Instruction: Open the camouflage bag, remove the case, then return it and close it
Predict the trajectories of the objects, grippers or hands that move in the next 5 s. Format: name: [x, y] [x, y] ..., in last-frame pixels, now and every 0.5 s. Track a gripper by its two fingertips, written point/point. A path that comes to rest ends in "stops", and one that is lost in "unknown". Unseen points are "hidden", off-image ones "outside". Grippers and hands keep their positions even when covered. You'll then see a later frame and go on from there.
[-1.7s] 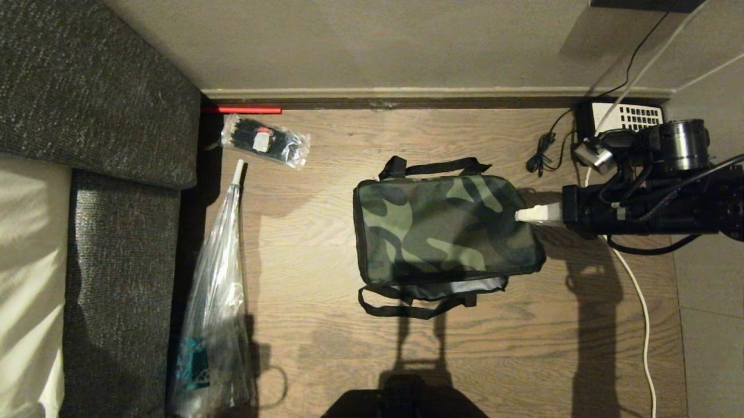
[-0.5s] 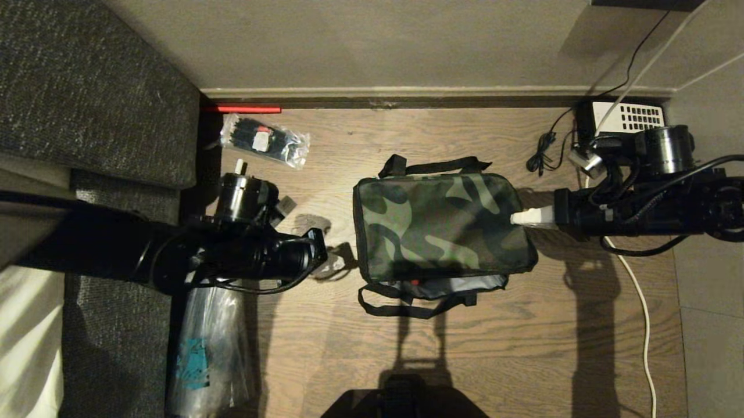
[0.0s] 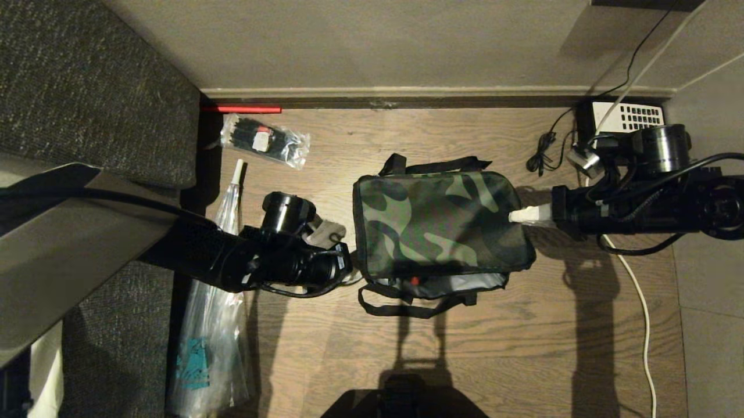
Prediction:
robot's left gripper: [359, 274]/[360, 274] [358, 269]/[359, 269] [365, 237]/[366, 236] [365, 222]/[366, 221] [365, 214]/[366, 213] [364, 210]/[366, 208] [366, 190]/[367, 188] [365, 185]/[366, 184] [365, 203]/[366, 202] [371, 210]/[372, 208] [384, 245]/[386, 244]
robot's right gripper: [509, 204]/[510, 205] [505, 191]/[506, 191] [502, 191]/[503, 191] [502, 191]/[503, 192] [502, 192]/[503, 192] [502, 190]/[503, 190] [504, 184]/[505, 184] [505, 176]/[506, 176] [505, 171]/[506, 171] stops

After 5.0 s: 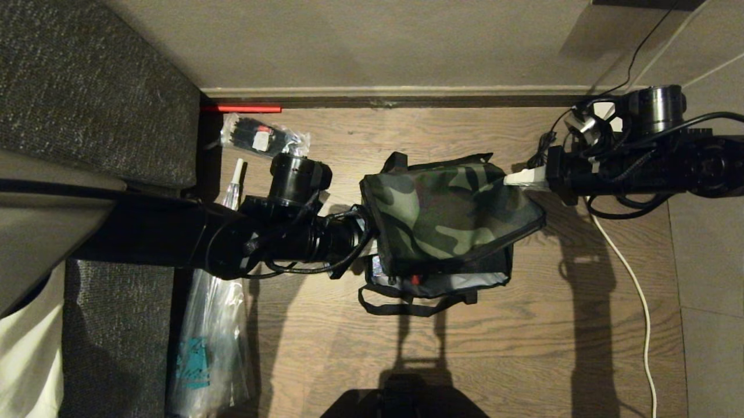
robot's left gripper: [384, 245]/[386, 244] [390, 267]/[391, 266] [395, 230]/[396, 228] [392, 224]/[394, 222] [389, 222]/[390, 221] [388, 222]/[389, 220] [385, 215]/[387, 214] [387, 209]/[388, 208] [386, 201]/[387, 200] [387, 190]/[388, 188] [385, 182]/[386, 181]
robot's right gripper: [506, 166]/[506, 166] [505, 162]/[506, 162] [505, 162]/[506, 163] [499, 156]/[513, 169] [513, 159]/[534, 178] [531, 174]/[553, 188] [543, 200]/[544, 200] [535, 212]/[535, 212] [522, 216]/[522, 217] [524, 224]/[524, 224] [522, 214]/[523, 214]

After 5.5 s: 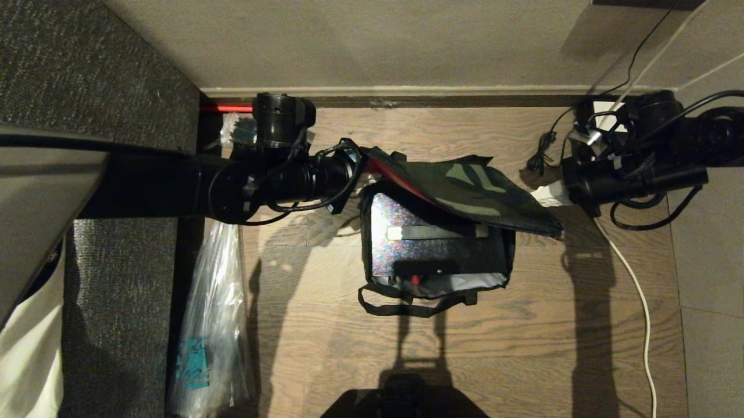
robot's left gripper: [378, 176]/[379, 174] [356, 157]/[357, 155] [354, 156]/[355, 155] stops
robot's right gripper: [521, 187]/[522, 188] [528, 165]/[529, 165] [532, 143]/[533, 143] [549, 166]/[550, 167] [547, 196]/[548, 197] [528, 211]/[529, 211] [535, 222]/[536, 222] [543, 234]/[543, 234] [525, 233]/[525, 233] [522, 191]/[523, 192] [520, 137]/[521, 137]

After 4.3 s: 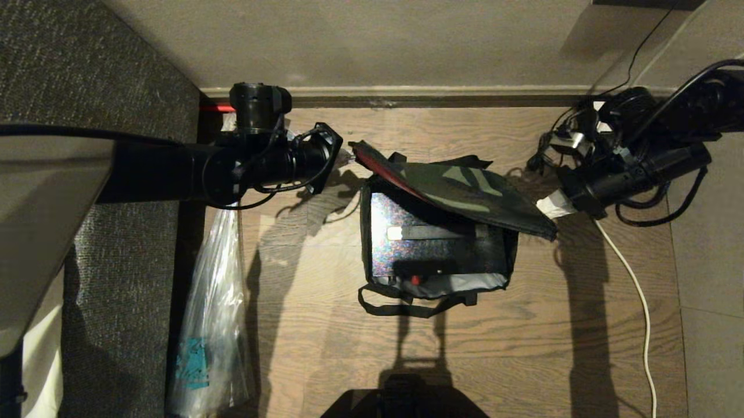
robot's left gripper: [352, 157]/[353, 155] [350, 155]/[350, 154] [348, 158]/[349, 156] [320, 166]/[320, 165] [225, 235]/[226, 233] [119, 410]/[120, 408] outside outside outside stops
robot's right gripper: [521, 206]/[522, 207] [520, 150]/[521, 150] [529, 143]/[529, 143] [539, 151]/[540, 151] [553, 139]/[554, 140] [573, 120]/[574, 121] [585, 117]/[586, 118] [585, 131]/[586, 132] [583, 153]/[583, 154] [585, 177]/[586, 177] [588, 185]/[589, 185]

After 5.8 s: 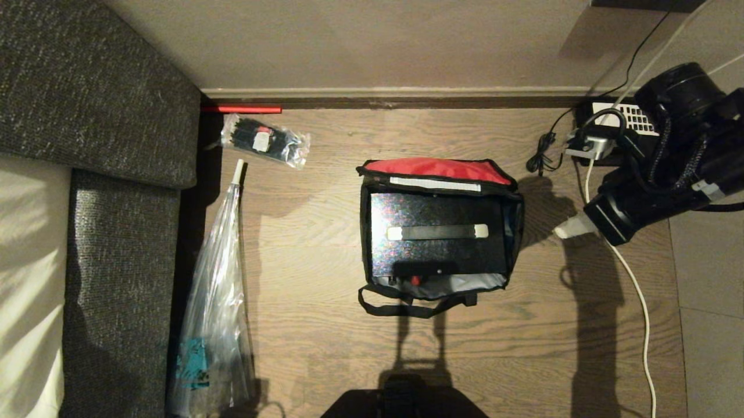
camouflage bag: [441, 230] [441, 230] [441, 230] [441, 230] [438, 235] [435, 242] stops
robot's right gripper: [553, 219]/[554, 219] [526, 227]/[526, 226] [527, 237]/[527, 236] [527, 228]/[527, 228] [529, 225]/[530, 224] [532, 224]/[533, 224] [517, 233]/[518, 232] [478, 256]/[495, 234] [446, 260]/[468, 218] [446, 257]/[462, 207] [439, 261]/[454, 214]

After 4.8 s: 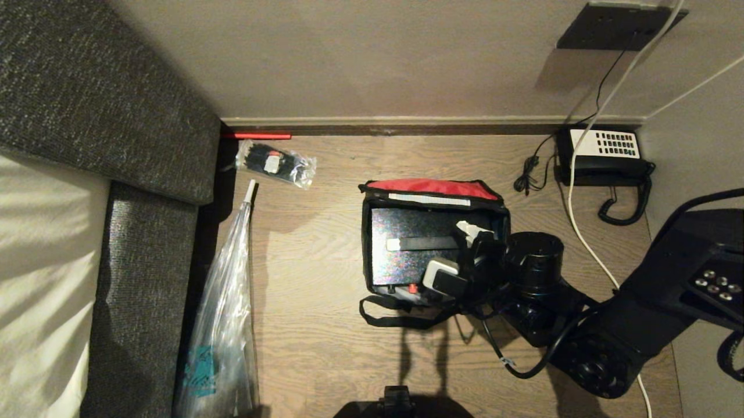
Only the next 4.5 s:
robot's right gripper: [441, 260]/[457, 212] [439, 257]/[456, 212] [436, 253]/[454, 209] [431, 247]/[449, 205] [425, 239]/[444, 199] [426, 226]/[447, 188] [429, 230]/[449, 192] [428, 231]/[447, 193] [426, 231]/[445, 194] [431, 231]/[441, 209]

